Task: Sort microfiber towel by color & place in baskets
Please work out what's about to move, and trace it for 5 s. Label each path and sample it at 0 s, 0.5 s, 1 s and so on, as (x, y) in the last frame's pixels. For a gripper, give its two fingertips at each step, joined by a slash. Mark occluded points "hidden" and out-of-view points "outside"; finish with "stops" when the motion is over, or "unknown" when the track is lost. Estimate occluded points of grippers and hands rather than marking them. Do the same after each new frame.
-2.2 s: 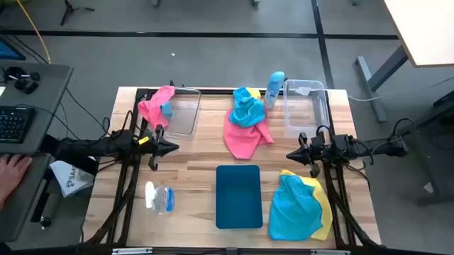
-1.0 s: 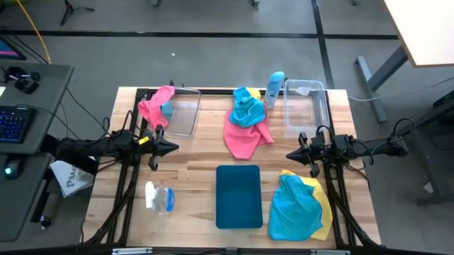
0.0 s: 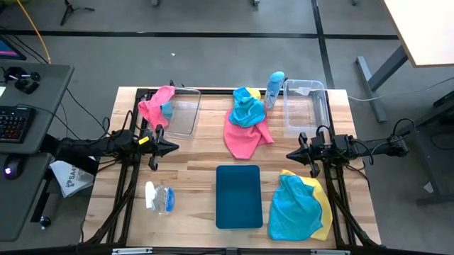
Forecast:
crumpled teal towel: (247, 109) (247, 109) (247, 109) (247, 109) (247, 109) (247, 109) (247, 109) (249, 109) (227, 112) (205, 115) (182, 118)
robot's left gripper: (179, 147)/(179, 147) (179, 147)/(179, 147) (179, 147)/(179, 147) (158, 113)/(158, 113) (204, 105)/(204, 105) (237, 104)/(240, 112) (242, 113)/(243, 123) (244, 121)/(244, 122) (230, 76)/(230, 76) (181, 75)/(181, 75) (177, 103)/(177, 103)

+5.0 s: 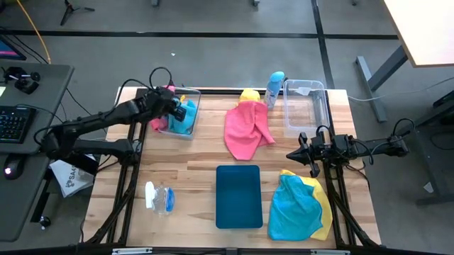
crumpled teal towel: (182, 118) (182, 118) (182, 118) (182, 118) (182, 118) (182, 118) (182, 118) (187, 119) (192, 120) (196, 120) (199, 121)
small clear plastic basket: (180, 113) (180, 113) (180, 113) (180, 113) (180, 113) (180, 114) (180, 114) (185, 115) (189, 116) (194, 117) (197, 118)
robot's left gripper: (177, 103)/(177, 103) (177, 104)/(182, 109) (156, 96)/(165, 98) (154, 96)/(163, 96) (156, 102)/(165, 102) (158, 96)/(166, 95) (156, 103)/(162, 103) (162, 107)/(168, 107) (165, 109)/(172, 109) (168, 112)/(175, 113) (174, 113)/(177, 114)

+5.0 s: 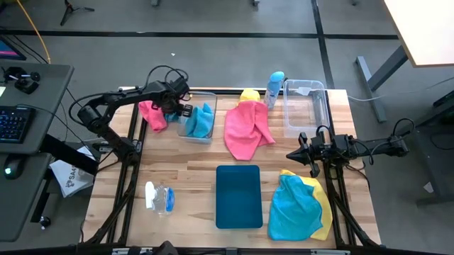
teal towel: (170, 111) (171, 100) (173, 89) (188, 89) (198, 113) (199, 117) (198, 117) (198, 120) (202, 124) (202, 125) (198, 124)
crumpled pink towel: (155, 110) (155, 114) (156, 118) stops
robot's left gripper: (174, 113)/(177, 114) (172, 96)/(172, 96) (162, 65)/(162, 65) (184, 60)/(184, 60) (183, 92)/(183, 92) (189, 112)/(189, 112) (202, 116)/(202, 116) (199, 129)/(199, 129) (205, 122)/(205, 122) (205, 135)/(205, 135) (202, 130)/(202, 130)

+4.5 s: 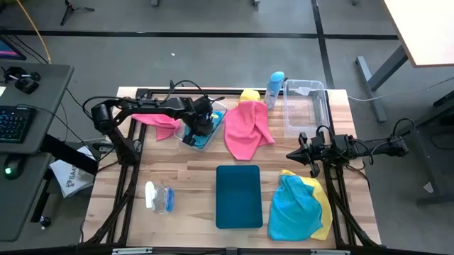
crumpled teal towel: (201, 130) (198, 128) (194, 127) stops
teal towel: (202, 125) (198, 124) (194, 123) stops
bright teal towel: (294, 210) (294, 210) (294, 210) (294, 210) (294, 210) (294, 210) (294, 210) (294, 210) (294, 210) (294, 210) (277, 171)
small clear plastic basket: (201, 125) (197, 124) (193, 123) stops
robot's left gripper: (205, 135)/(205, 135) (202, 130)/(202, 130) (202, 129)/(202, 129) (198, 124)/(198, 126) (200, 115)/(202, 123) (216, 103)/(219, 108) (220, 88)/(221, 94) (204, 85)/(204, 93) (182, 86)/(182, 97) (180, 80)/(181, 90) (174, 69)/(176, 79)
robot's right gripper: (286, 157)/(286, 157) (286, 157)/(286, 157) (286, 157)/(286, 157) (286, 157)/(286, 157) (286, 157)/(286, 157) (311, 122)/(311, 122) (287, 159)/(287, 159) (283, 199)/(285, 195) (292, 203)/(299, 197) (298, 197)/(299, 196) (280, 148)/(280, 148)

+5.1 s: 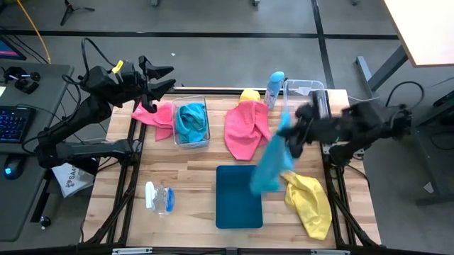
bright teal towel: (272, 161) (241, 139) (210, 118) (191, 108) (190, 115) (191, 120) (192, 121) stops
robot's left gripper: (174, 68)/(175, 79) (174, 69)/(175, 79) (168, 62)/(168, 73) (154, 58)/(154, 70) (154, 58)/(153, 69) (156, 59)/(154, 69) (157, 60)/(157, 71) (172, 68)/(175, 77) (187, 90)/(191, 98) (185, 111)/(185, 112) (192, 118)/(192, 118)
robot's right gripper: (278, 131)/(278, 131) (230, 94)/(230, 94) (197, 80)/(197, 80) (182, 96)/(182, 96) (183, 122)/(183, 122) (195, 129)/(197, 126) (189, 121)/(193, 111) (240, 108)/(242, 99) (268, 119)/(270, 115) (270, 134)/(270, 133) (270, 135)/(270, 135)

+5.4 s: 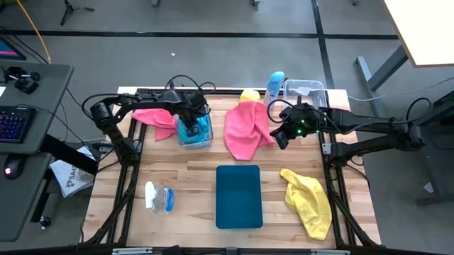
pink towel: (248, 130) (248, 130) (248, 130) (248, 130) (248, 130) (248, 130) (250, 129) (266, 110) (306, 88) (300, 99) (299, 103)
robot's left gripper: (193, 124)/(193, 124) (194, 123)/(194, 123) (196, 107)/(196, 108) (190, 101)/(190, 101) (184, 102)/(184, 103) (185, 102)/(185, 102) (185, 103)/(185, 103) (185, 102)/(185, 102) (188, 100)/(188, 100) (191, 98)/(191, 98) (191, 98)/(191, 98)
robot's right gripper: (270, 134)/(270, 134) (270, 134)/(270, 134) (266, 131)/(266, 131) (248, 122)/(250, 120) (248, 132)/(259, 127) (244, 137)/(253, 133) (244, 130)/(244, 130) (282, 92)/(282, 92) (307, 75)/(307, 75) (318, 84)/(318, 84) (306, 92)/(306, 92)

